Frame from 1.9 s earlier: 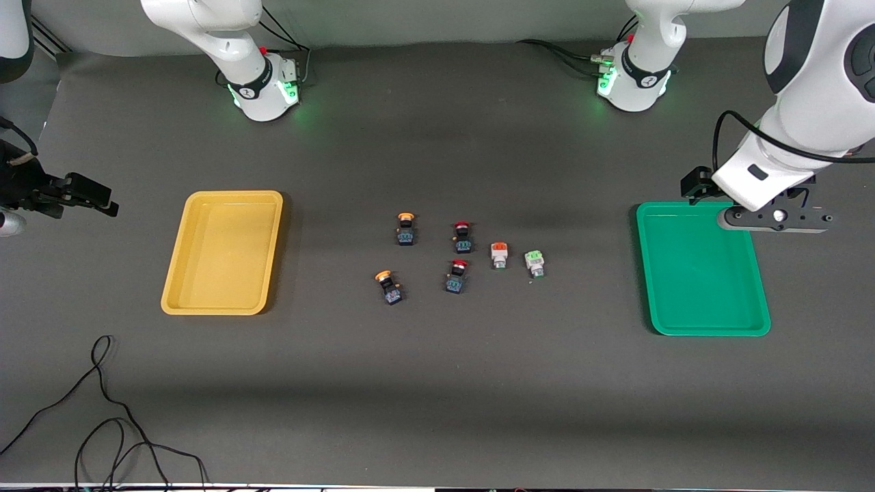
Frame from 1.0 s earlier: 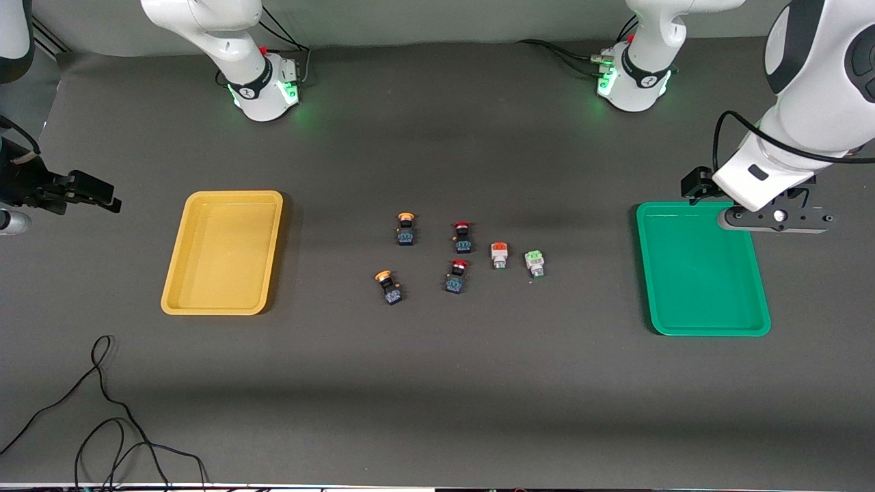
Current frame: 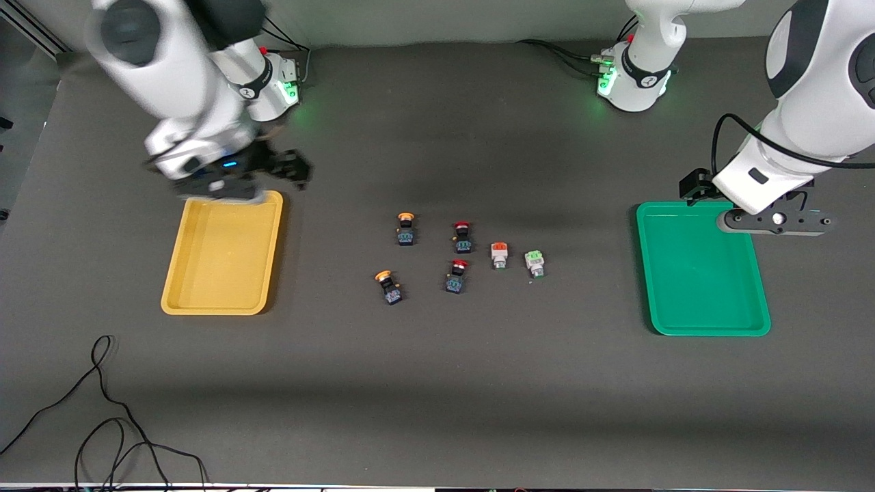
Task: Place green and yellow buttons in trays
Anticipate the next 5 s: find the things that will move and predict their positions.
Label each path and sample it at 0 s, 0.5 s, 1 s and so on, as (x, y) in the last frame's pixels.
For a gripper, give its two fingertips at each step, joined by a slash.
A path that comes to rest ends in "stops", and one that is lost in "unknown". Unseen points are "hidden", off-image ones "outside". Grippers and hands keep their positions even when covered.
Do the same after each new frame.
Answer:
yellow-capped black button: (405, 228) (405, 228) (405, 228) (405, 228) (405, 228) (404, 232) hidden hidden (153, 254) (175, 255) (198, 259)
green and white button: (535, 264) (535, 264) (535, 264) (535, 264) hidden hidden hidden hidden hidden (760, 254) (754, 258)
robot's left gripper: (691, 202)/(749, 203) (686, 201)/(739, 203) (621, 207)/(668, 211) (556, 237)/(595, 238) (519, 252)/(553, 249) (514, 255)/(546, 250) (524, 259)/(540, 256) (529, 262)/(544, 260) (594, 232)/(614, 229) (717, 238)/(739, 239) (755, 247)/(775, 250)
robot's right gripper: (253, 182)/(301, 186) (357, 147)/(401, 156) (375, 197)/(414, 206) (390, 220)/(424, 223) (391, 229)/(415, 230) (395, 233)/(410, 234) (387, 222)/(404, 222) (293, 232)/(314, 230) (156, 249)/(175, 244) (165, 257)/(182, 254) (187, 259)/(203, 257)

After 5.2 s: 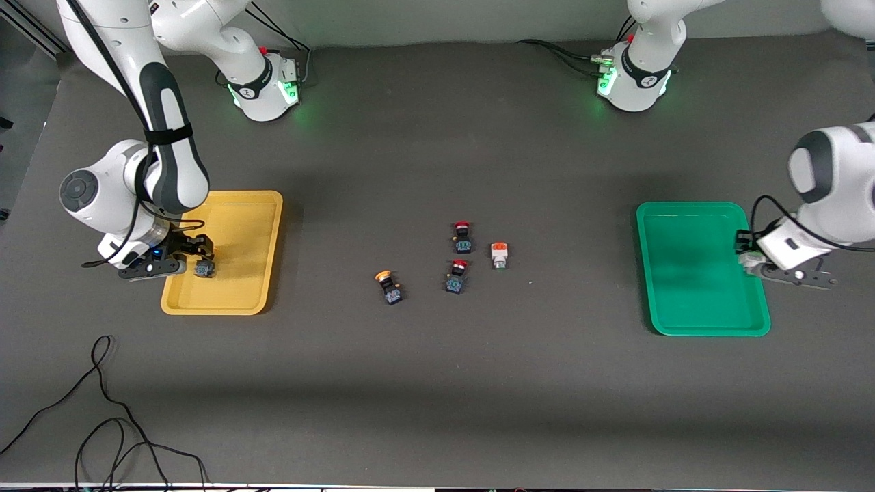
yellow-capped black button: (388, 286) (388, 286) (388, 286) hidden hidden hidden hidden hidden hidden (227, 257) (231, 258)
green and white button: (751, 260) (727, 265) stops
robot's left gripper: (739, 251)/(758, 254) (717, 258)/(734, 261) (710, 259)/(726, 259) (703, 259)/(736, 260) (725, 247)/(768, 250) (704, 235)/(750, 242) (580, 239)/(625, 238) (506, 245)/(546, 242) (485, 249)/(521, 248) (492, 252)/(527, 252) (491, 262)/(526, 259)
robot's right gripper: (185, 260)/(208, 257) (165, 271)/(205, 264) (256, 279)/(298, 269) (357, 285)/(394, 268) (370, 303)/(404, 287) (383, 302)/(412, 289) (392, 300)/(407, 294) (357, 279)/(375, 274) (241, 273)/(261, 271) (198, 273)/(215, 272) (229, 269)/(244, 267)

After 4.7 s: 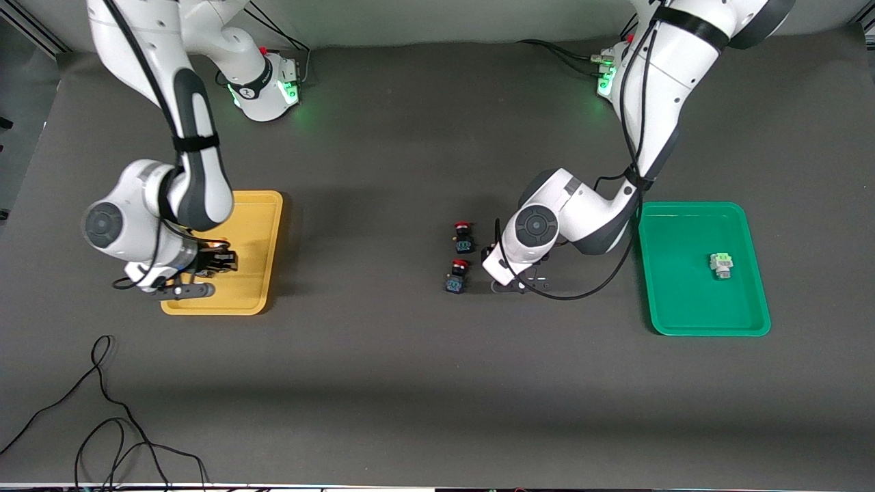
orange and white button: hidden hidden hidden hidden hidden hidden (741, 256) (708, 263) (680, 263) (671, 256) (669, 256)
robot's left gripper: (493, 261)/(528, 259) (490, 262)/(525, 259) (484, 256)/(518, 253) (491, 254)/(507, 253) (511, 251)/(527, 249) (592, 222)/(613, 220) (719, 236)/(743, 237) (701, 264)/(721, 266) (669, 263)/(685, 264) (664, 254)/(680, 256) (659, 253)/(694, 255)
robot's right gripper: (219, 268)/(234, 267) (230, 270)/(250, 268) (207, 272)/(244, 268) (169, 257)/(214, 249) (112, 237)/(163, 230) (86, 223)/(136, 220) (74, 214)/(123, 212) (68, 218)/(119, 216) stops

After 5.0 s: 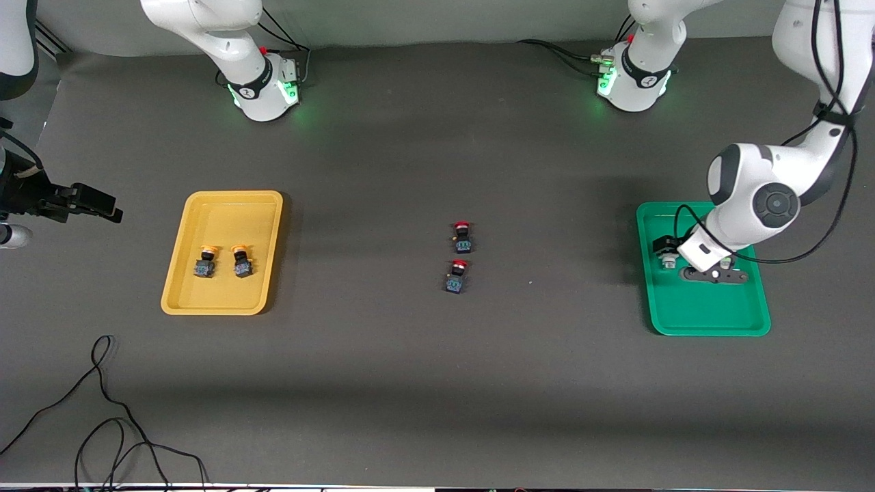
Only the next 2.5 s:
robot's left gripper: (661, 253)/(698, 255) (703, 209)/(753, 210) (718, 180)/(775, 184) (722, 190)/(778, 196) (718, 199)/(776, 206) (714, 201)/(772, 207)

